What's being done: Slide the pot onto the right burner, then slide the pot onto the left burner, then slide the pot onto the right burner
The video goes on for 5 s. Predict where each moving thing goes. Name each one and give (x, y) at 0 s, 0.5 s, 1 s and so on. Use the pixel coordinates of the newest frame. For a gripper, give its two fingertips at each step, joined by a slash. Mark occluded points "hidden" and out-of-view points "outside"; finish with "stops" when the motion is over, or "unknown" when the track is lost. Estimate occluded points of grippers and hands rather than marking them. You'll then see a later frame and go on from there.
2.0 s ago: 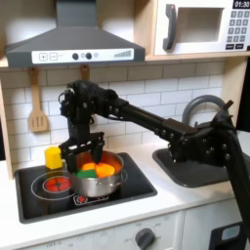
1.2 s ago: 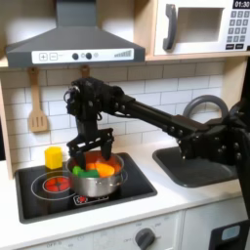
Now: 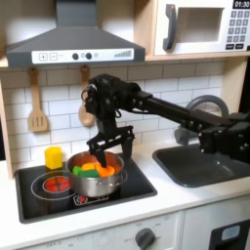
steel pot: (95, 174) (95, 174) (95, 174) (95, 174) (95, 174) (94, 174) (90, 176) (89, 178) (86, 178) (80, 178) (71, 178)
gripper: (103, 164)/(123, 155) (107, 166)/(127, 159) (107, 166)/(127, 160) (107, 167)/(127, 162) (104, 172)/(124, 166) (105, 173)/(122, 168) (112, 171)/(116, 170) (113, 169)/(114, 169) (112, 169)/(112, 169) (103, 169)/(104, 168) (95, 168)/(96, 168)

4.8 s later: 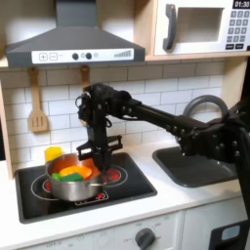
steel pot: (75, 178) (65, 178) (55, 180) (56, 180) (66, 179) (74, 178) (80, 175) (92, 172) (102, 169) (107, 168) (109, 168)
gripper: (99, 168)/(99, 168) (89, 168)/(89, 168) (79, 168)/(80, 168) (80, 169)/(81, 169) (94, 170)/(94, 170) (100, 170)/(100, 169) (106, 167)/(106, 167) (117, 163)/(118, 163) (124, 162)/(125, 162) (131, 160)/(134, 160) (125, 162)/(141, 157)

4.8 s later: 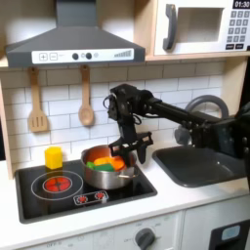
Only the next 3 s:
gripper: (128, 164)/(137, 161) (123, 161)/(142, 154) (119, 155)/(138, 150) (122, 153)/(142, 149) (130, 154)/(151, 150) (134, 163)/(155, 158) (131, 165)/(152, 159)

